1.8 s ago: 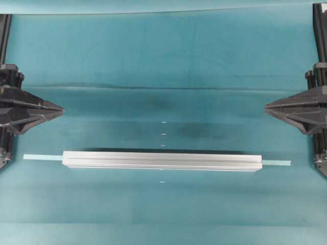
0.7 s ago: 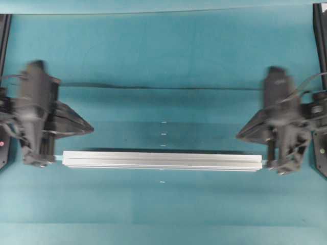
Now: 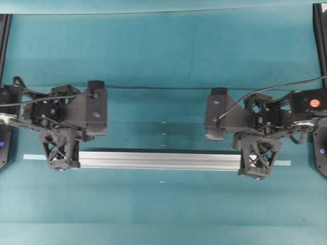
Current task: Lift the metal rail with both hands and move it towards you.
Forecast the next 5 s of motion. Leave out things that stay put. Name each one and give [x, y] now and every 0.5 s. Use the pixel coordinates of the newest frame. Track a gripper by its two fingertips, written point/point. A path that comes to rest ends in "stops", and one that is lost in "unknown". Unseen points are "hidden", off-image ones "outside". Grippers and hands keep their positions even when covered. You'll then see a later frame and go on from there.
silver metal rail: [162, 160] [162, 160] [162, 160] [162, 160] [162, 160] [162, 160] [162, 160] [162, 160] [163, 154] [164, 144] [165, 133]
robot's left gripper: [104, 140]/[104, 140] [106, 139]/[106, 141] [104, 129]/[102, 166] [111, 135]/[110, 170] [115, 141]/[115, 174] [118, 144]/[118, 176] [119, 156]/[119, 169] [120, 157]/[119, 168] [119, 151]/[119, 164] [112, 140]/[112, 154] [108, 129]/[108, 145]
robot's right gripper: [229, 150]/[229, 149] [227, 156]/[228, 143] [227, 170]/[227, 136] [223, 176]/[223, 143] [225, 180]/[224, 149] [223, 180]/[223, 150] [221, 172]/[221, 158] [220, 172]/[221, 159] [225, 167]/[225, 154] [235, 156]/[235, 141] [245, 148]/[245, 132]

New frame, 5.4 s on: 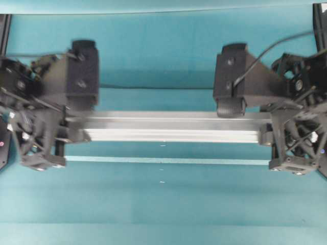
silver metal rail: [165, 127] [165, 123] [165, 127] [164, 135] [164, 143] [164, 147] [163, 148] stops
robot's left gripper: [102, 121]/[102, 138] [94, 117]/[94, 135] [97, 116]/[97, 133] [109, 127]/[110, 142] [118, 139]/[118, 152] [120, 143]/[121, 155] [117, 144]/[118, 156] [120, 145]/[120, 157] [121, 146]/[121, 157] stops
robot's right gripper: [253, 143]/[254, 125] [252, 142]/[253, 123] [253, 143]/[254, 125] [239, 150]/[240, 135] [228, 158]/[229, 145] [222, 158]/[223, 146] [218, 159]/[219, 147] stops

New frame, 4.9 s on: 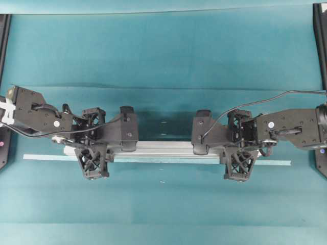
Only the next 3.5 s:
robot's left gripper: [122, 146]/[123, 158] [123, 136]/[124, 165] [123, 137]/[124, 165] [122, 133]/[123, 163] [113, 122]/[112, 157] [103, 112]/[99, 151] [81, 100]/[76, 143] [72, 96]/[66, 139]
robot's right gripper: [218, 159]/[219, 148] [215, 167]/[218, 143] [218, 169]/[221, 139] [217, 159]/[222, 128] [230, 148]/[233, 113] [245, 140]/[247, 102] [257, 136]/[257, 96] [268, 134]/[267, 93]

